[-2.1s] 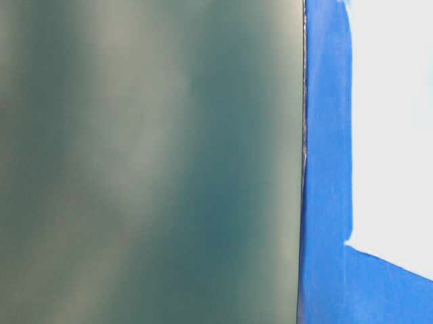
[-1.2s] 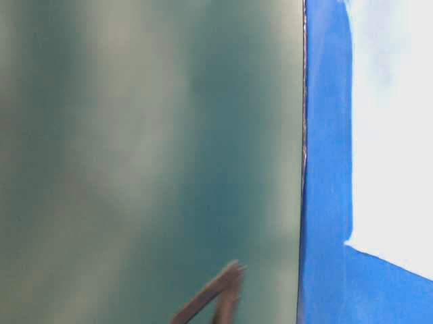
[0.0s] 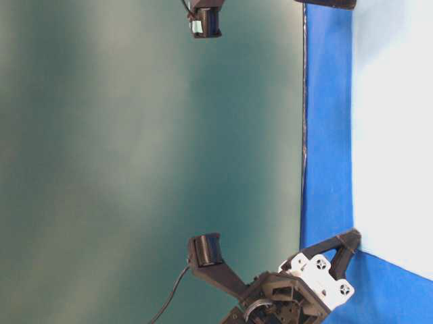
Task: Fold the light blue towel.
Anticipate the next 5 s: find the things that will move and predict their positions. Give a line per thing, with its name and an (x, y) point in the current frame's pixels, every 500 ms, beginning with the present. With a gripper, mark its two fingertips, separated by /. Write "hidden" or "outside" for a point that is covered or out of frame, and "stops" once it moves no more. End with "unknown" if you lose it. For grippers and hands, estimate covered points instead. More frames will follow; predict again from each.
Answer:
light blue towel: (394, 132) (390, 132) (384, 132) (406, 136) (418, 140) (422, 144) (423, 145) (423, 145) (423, 144) (422, 142) (416, 142)
left gripper: (357, 231)/(359, 236) (348, 237)/(351, 241) (338, 236)/(341, 240) (400, 256)/(403, 262) (432, 285)/(432, 290) (432, 293)/(432, 299) (403, 262)/(429, 290) (379, 241)/(419, 261) (389, 239)/(417, 249) (415, 244)/(427, 252) (418, 250)/(420, 256)
right gripper: (353, 7)/(355, 3) (336, 9)/(338, 5) (314, 2)/(316, 0) outside outside outside outside outside outside outside outside

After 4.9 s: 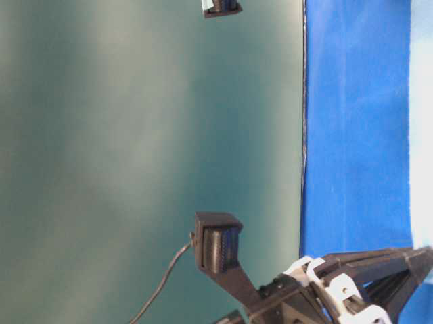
light blue towel: (421, 140) (369, 147) (326, 142) (324, 135) (314, 102) (321, 58) (336, 30) (363, 27) (385, 105) (383, 105) (392, 124)
left gripper: (431, 250)/(432, 255) (321, 251)/(324, 258) (254, 251)/(257, 257) (252, 203)/(256, 211) (242, 112)/(248, 118) (234, 41)/(242, 43) (262, 0)/(270, 0) (337, 5)/(346, 5) (426, 106)/(432, 113) (411, 133)/(432, 151) (362, 207)/(391, 252)
right gripper: outside outside outside outside (224, 85)/(226, 81) (221, 70)/(224, 66) (233, 68)/(236, 63) (263, 83)/(266, 79) (284, 147)/(286, 143) (288, 147)/(291, 143) (279, 129)/(283, 124)

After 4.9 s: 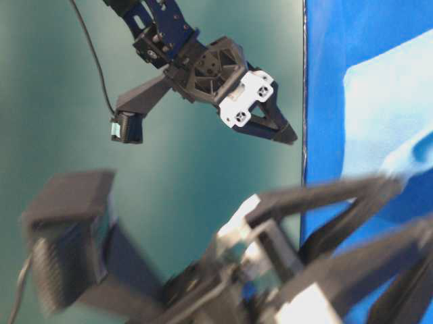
light blue towel: (392, 122) (390, 132) (390, 132) (390, 132) (390, 132) (387, 129) (383, 126) (379, 122) (369, 118) (365, 120) (399, 105)
left gripper: (402, 182)/(432, 224) (259, 271)/(282, 323) (202, 315)/(214, 323) (207, 282)/(220, 292) (262, 210)/(268, 214) (307, 184)/(312, 188) (311, 180)/(316, 184) (316, 177)/(320, 181) (305, 175)/(308, 180) (301, 183)/(306, 188) (394, 184)/(400, 192)
right gripper: (292, 143)/(296, 138) (243, 93)/(247, 88) (211, 19)/(218, 14) (224, 26)/(229, 22) (278, 59)/(283, 54) (314, 74)/(318, 69) (319, 77)/(323, 72) (324, 79)/(328, 75) (306, 81)/(309, 76) (306, 68)/(310, 63) (366, 29)/(370, 23)

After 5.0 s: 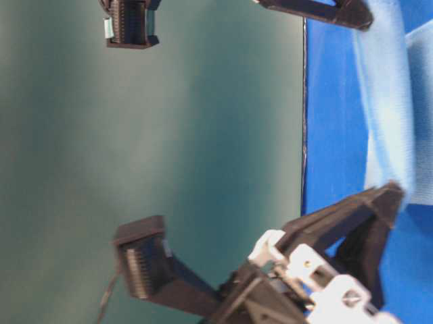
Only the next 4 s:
light blue towel: (400, 105) (407, 103) (408, 105) (408, 108) stops
left gripper: (396, 184)/(402, 192) (428, 193)/(428, 200) (418, 195)/(432, 209) (345, 218)/(367, 240) (199, 300)/(211, 309) outside outside outside outside
right gripper: (367, 28)/(371, 22) (400, 31)/(404, 24) (412, 33)/(419, 25) (358, 31)/(367, 21) outside outside outside outside outside

